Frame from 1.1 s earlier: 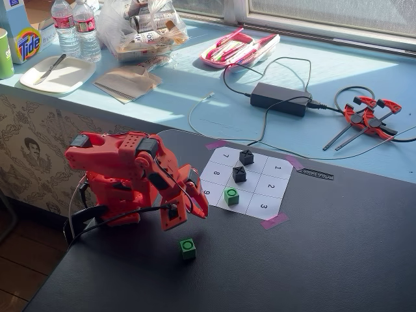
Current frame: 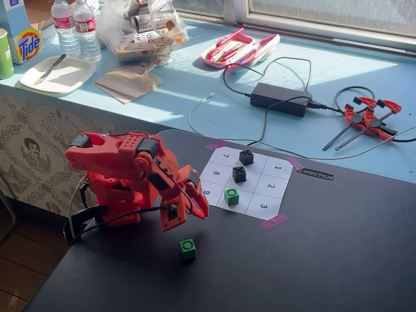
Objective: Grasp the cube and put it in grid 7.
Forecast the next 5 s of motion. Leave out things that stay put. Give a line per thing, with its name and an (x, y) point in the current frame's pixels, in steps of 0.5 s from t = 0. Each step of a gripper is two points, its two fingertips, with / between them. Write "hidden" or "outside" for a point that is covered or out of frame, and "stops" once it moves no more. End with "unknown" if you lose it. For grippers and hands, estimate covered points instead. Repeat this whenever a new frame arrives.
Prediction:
green cube with circle: (187, 249) (187, 249) (187, 249) (187, 249) (187, 249) (207, 207) (232, 155) (219, 141) (223, 147) (224, 152) (223, 153)
red robot gripper: (205, 218)/(207, 216) (205, 219)/(207, 216) (204, 216)/(207, 214) (193, 234)/(201, 230) (182, 251)/(195, 246) (202, 214)/(213, 207) (229, 164)/(237, 154) (219, 149)/(221, 139) (223, 155)/(224, 145) (224, 160)/(226, 147) (219, 160)/(222, 149)

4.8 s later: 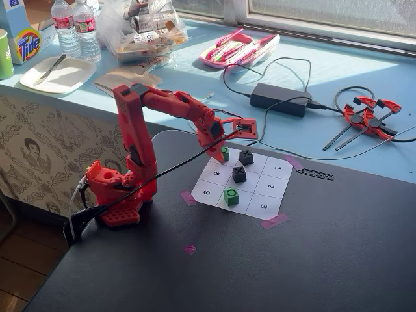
red robot gripper: (223, 161)/(226, 147) (214, 159)/(216, 151) (206, 189)/(208, 186) (204, 221)/(207, 218) (207, 223)/(209, 221) stops

